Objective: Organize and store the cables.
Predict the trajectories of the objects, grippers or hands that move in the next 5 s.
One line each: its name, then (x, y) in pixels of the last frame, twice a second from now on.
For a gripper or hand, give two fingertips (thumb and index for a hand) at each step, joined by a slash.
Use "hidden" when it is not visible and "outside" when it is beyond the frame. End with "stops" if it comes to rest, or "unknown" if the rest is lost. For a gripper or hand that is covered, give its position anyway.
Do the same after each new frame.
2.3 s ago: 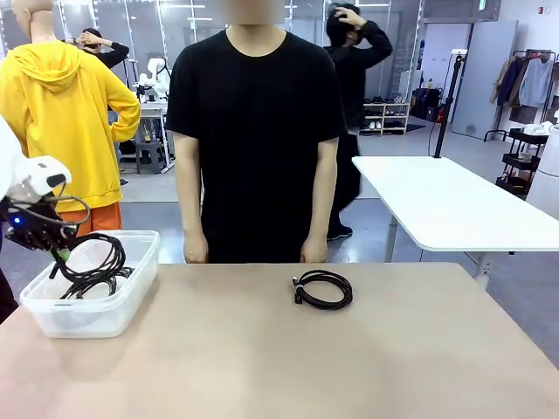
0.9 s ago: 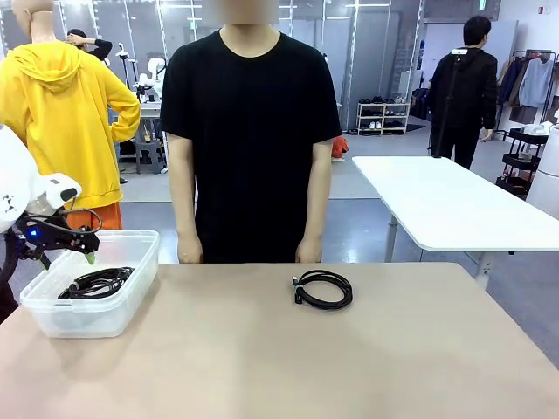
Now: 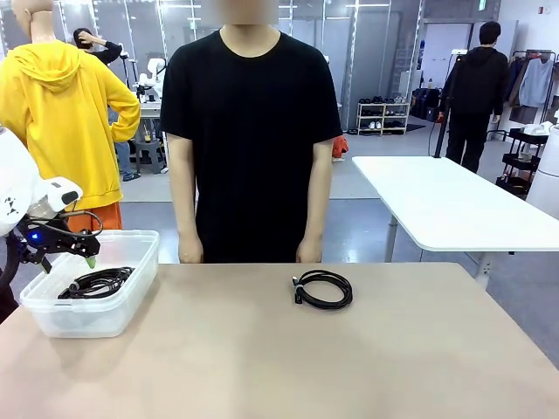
robot's left gripper: (91, 265)/(51, 269) (94, 241)/(58, 240) (52, 261)/(30, 249) (8, 286)/outside (10, 286)/outside (10, 286)/outside (10, 286)/outside (10, 286)/outside (50, 274)/(35, 252) (199, 241)/(175, 221) (263, 230)/(233, 213)
robot's right gripper: outside outside outside outside outside outside outside (538, 269)/(553, 300) stops

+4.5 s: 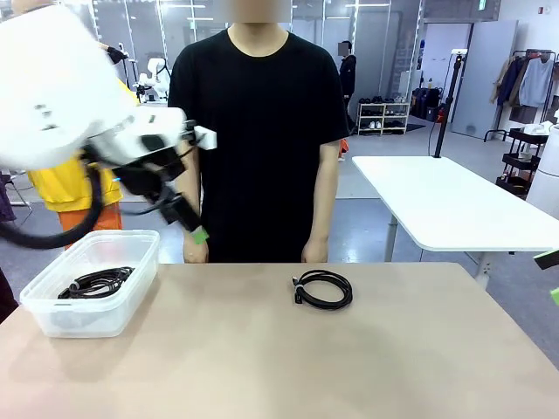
robot's left gripper: (199, 241)/(175, 221) (263, 230)/(233, 213) (306, 246)/(272, 233) (305, 242)/(271, 230) (313, 253)/(277, 246) (320, 270)/(285, 274) (316, 273)/(284, 278) (312, 284)/(280, 287) (303, 290)/(291, 291) (304, 291)/(294, 292) (303, 290)/(298, 290)

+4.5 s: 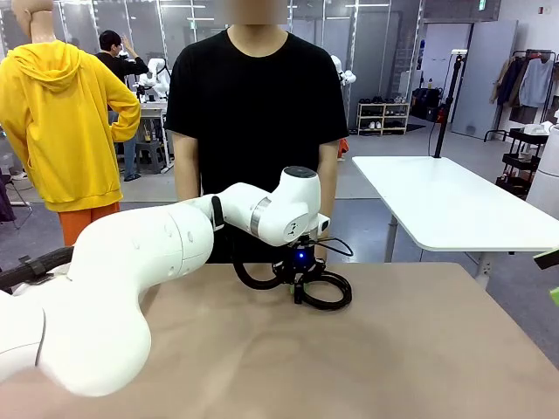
coiled black cable: (323, 290) (324, 289) (325, 289) (326, 288) (327, 287) (328, 251) (289, 227) (227, 248) (225, 250) (222, 252) (153, 238)
robot's left gripper: (304, 291)/(294, 292) (303, 290)/(298, 290) (303, 290)/(298, 290) (303, 290)/(298, 290) (305, 282)/(300, 282) (312, 247)/(307, 246) (259, 208)/(254, 207) (198, 250)/(193, 248) (200, 242)/(195, 241) (198, 242)/(194, 241) (137, 224)/(134, 222)

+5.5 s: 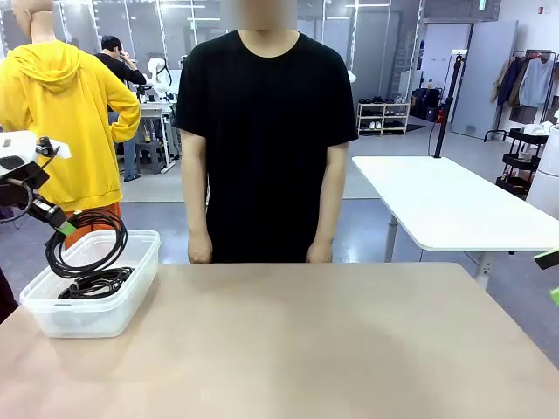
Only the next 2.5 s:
coiled black cable: (86, 244) (95, 257) (100, 267) (100, 273) stops
hand on the left: (209, 262)/(202, 271) (198, 263)/(192, 271) (192, 264)/(186, 271) (192, 264)/(186, 271) (195, 264)/(189, 271) (200, 264)/(193, 271)
hand on the right: (308, 264)/(316, 274) (298, 264)/(306, 274) (292, 264)/(299, 274) (291, 264)/(299, 274) (293, 264)/(301, 274) (298, 264)/(305, 274)
robot's left gripper: (69, 232)/(66, 231) (80, 243)/(76, 242) (92, 265)/(70, 259) (94, 253)/(70, 246) stops

